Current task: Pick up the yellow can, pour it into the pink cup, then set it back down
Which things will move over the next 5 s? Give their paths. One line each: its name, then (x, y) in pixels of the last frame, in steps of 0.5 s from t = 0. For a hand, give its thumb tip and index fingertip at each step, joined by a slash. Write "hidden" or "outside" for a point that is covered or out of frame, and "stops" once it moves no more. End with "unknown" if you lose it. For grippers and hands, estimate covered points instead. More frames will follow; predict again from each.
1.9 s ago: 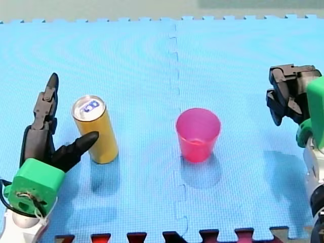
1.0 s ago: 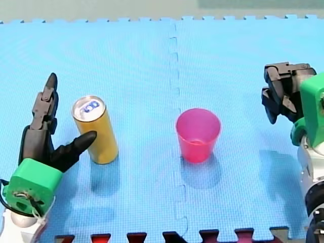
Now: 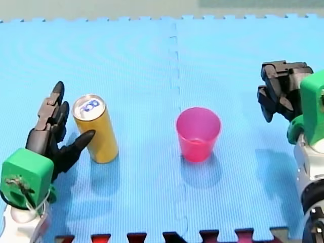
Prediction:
yellow can: (96, 130) (96, 130) (96, 130) (96, 130) (96, 130) (96, 130) (96, 130) (98, 130) (105, 125) (104, 123) (100, 104)
left robot hand: (93, 132)/(60, 83) (98, 138)/(63, 89) (104, 138)/(70, 90) (107, 139)/(78, 88) (107, 138)/(84, 86) (106, 137)/(88, 85) (108, 140)/(93, 86) (111, 139)/(102, 88) (118, 131)/(110, 91) (118, 128)/(110, 91) (113, 110)/(106, 71)
right robot hand: (269, 120)/(276, 101) (271, 121)/(278, 102) (273, 121)/(280, 102) (274, 120)/(282, 101) (277, 120)/(284, 100) stops

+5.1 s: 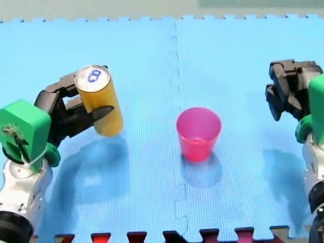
yellow can: (100, 101) (113, 83) (129, 69) (135, 56) (142, 45) (155, 48) (161, 62) (157, 66) (156, 66) stops
left robot hand: (112, 108)/(106, 68) (127, 94)/(119, 48) (143, 83)/(136, 33) (152, 75)/(144, 22) (160, 67)/(154, 12) (170, 74)/(174, 17) (173, 88)/(186, 34) (166, 92)/(186, 42) (165, 93)/(186, 44) (164, 92)/(186, 43) (163, 92)/(186, 46)
right robot hand: (277, 119)/(285, 101) (274, 120)/(281, 102) (271, 122)/(278, 103) (270, 123)/(276, 104) (268, 124)/(275, 104) (266, 124)/(273, 106) stops

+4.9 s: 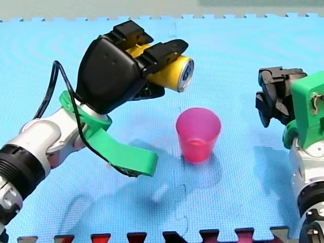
yellow can: (155, 65) (153, 68) (151, 68) (150, 68) (148, 64) (119, 65) (91, 80) (92, 100) (92, 117) (91, 116) (93, 117)
left robot hand: (163, 92)/(186, 45) (161, 95)/(187, 50) (158, 95)/(186, 53) (155, 95)/(185, 55) (159, 90)/(179, 42) (136, 88)/(134, 36) (110, 95)/(88, 46) (110, 108)/(86, 65) (108, 120)/(83, 81) (106, 118)/(80, 80) (110, 121)/(84, 82)
right robot hand: (266, 126)/(273, 107) (265, 126)/(273, 107) (264, 125)/(273, 107) (264, 125)/(272, 106) (267, 126)/(274, 107) (270, 126)/(277, 107) (272, 126)/(279, 107) (273, 127)/(280, 107) stops

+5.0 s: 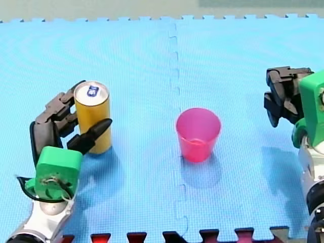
yellow can: (94, 117) (99, 124) (104, 129) (100, 132) (103, 134) (106, 135) (103, 134) (100, 134) stops
left robot hand: (110, 121)/(85, 82) (118, 130)/(92, 89) (119, 132)/(93, 94) (113, 133)/(85, 100) (118, 137)/(90, 101) (125, 141)/(97, 101) (119, 139)/(85, 98) (111, 137)/(69, 96) (106, 143)/(67, 99) (101, 150)/(65, 101) (92, 154)/(62, 101)
right robot hand: (275, 126)/(281, 106) (276, 125)/(283, 105) (279, 125)/(286, 105) (281, 125)/(288, 105) (282, 126)/(288, 105) (282, 126)/(288, 105) (283, 125)/(290, 105) stops

